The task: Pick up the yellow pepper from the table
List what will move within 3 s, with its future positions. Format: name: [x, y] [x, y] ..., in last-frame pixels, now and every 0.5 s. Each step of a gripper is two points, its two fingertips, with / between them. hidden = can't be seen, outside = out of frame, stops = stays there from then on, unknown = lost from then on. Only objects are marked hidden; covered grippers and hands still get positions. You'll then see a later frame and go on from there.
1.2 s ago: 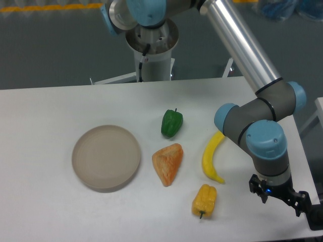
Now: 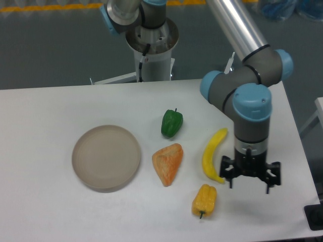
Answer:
yellow pepper: [204, 201] [204, 201] [204, 201] [204, 201] [204, 201] [206, 202] [221, 191]
gripper: [269, 189]/[236, 184] [230, 190]/[200, 185] [219, 194]/[191, 186] [220, 196]/[192, 188] [219, 198]/[192, 190] [213, 199]/[200, 195] [226, 191]/[212, 188]

